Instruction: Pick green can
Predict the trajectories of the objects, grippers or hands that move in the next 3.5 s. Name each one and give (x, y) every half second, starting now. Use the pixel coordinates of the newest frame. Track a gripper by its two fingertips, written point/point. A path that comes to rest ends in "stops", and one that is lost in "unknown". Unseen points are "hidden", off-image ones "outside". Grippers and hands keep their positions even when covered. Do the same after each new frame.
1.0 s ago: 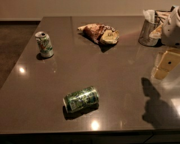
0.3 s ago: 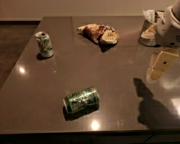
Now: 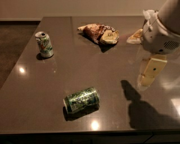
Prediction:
green can: (82, 100) (82, 100) (82, 100) (81, 101) (81, 102) (81, 100) (81, 91) (82, 86)
robot gripper: (142, 89)/(127, 41) (126, 103)/(106, 54) (111, 114)/(90, 67) (99, 119)/(80, 77) (91, 114)/(79, 87) (85, 108)/(78, 91) (84, 100)/(78, 82) (84, 94)/(77, 76)

